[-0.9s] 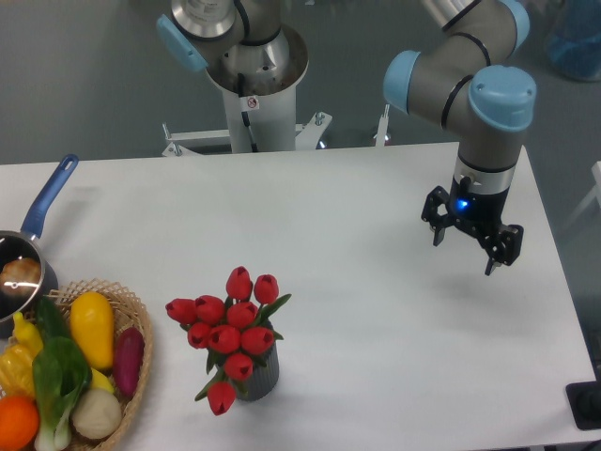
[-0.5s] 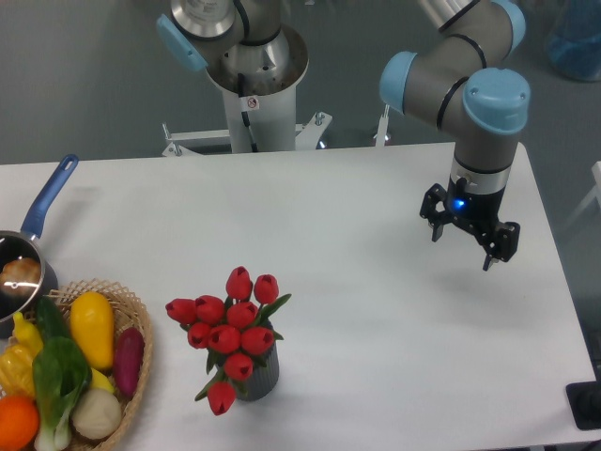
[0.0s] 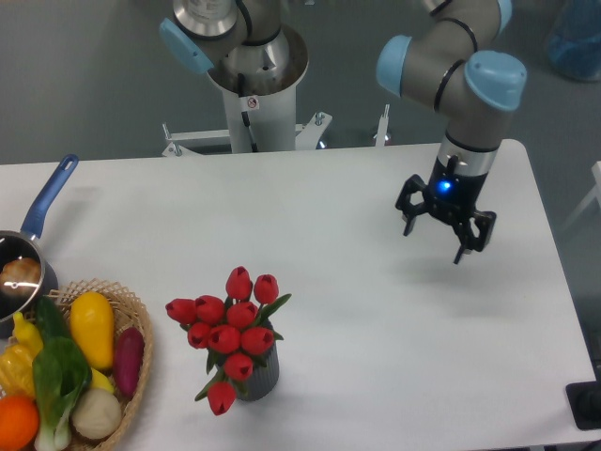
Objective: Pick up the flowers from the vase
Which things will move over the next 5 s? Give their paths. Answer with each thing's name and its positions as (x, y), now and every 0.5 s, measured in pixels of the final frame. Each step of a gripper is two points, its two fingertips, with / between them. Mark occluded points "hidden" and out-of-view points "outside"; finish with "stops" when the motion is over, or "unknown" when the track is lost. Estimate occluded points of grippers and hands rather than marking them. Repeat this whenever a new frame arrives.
red tulip bouquet: (230, 333) (230, 333) (230, 333) (230, 333) (230, 333) (226, 330) (222, 332) (216, 315) (205, 276) (219, 237) (308, 260)
gripper: (456, 258)/(409, 233) (395, 279)/(348, 249) (342, 295)/(296, 259) (284, 312)/(240, 269) (278, 333)/(234, 287) (254, 339)/(226, 307) (240, 323)/(240, 323) (230, 309)/(230, 309) (218, 269)/(218, 269) (229, 232)/(229, 232) (328, 232)/(328, 232)

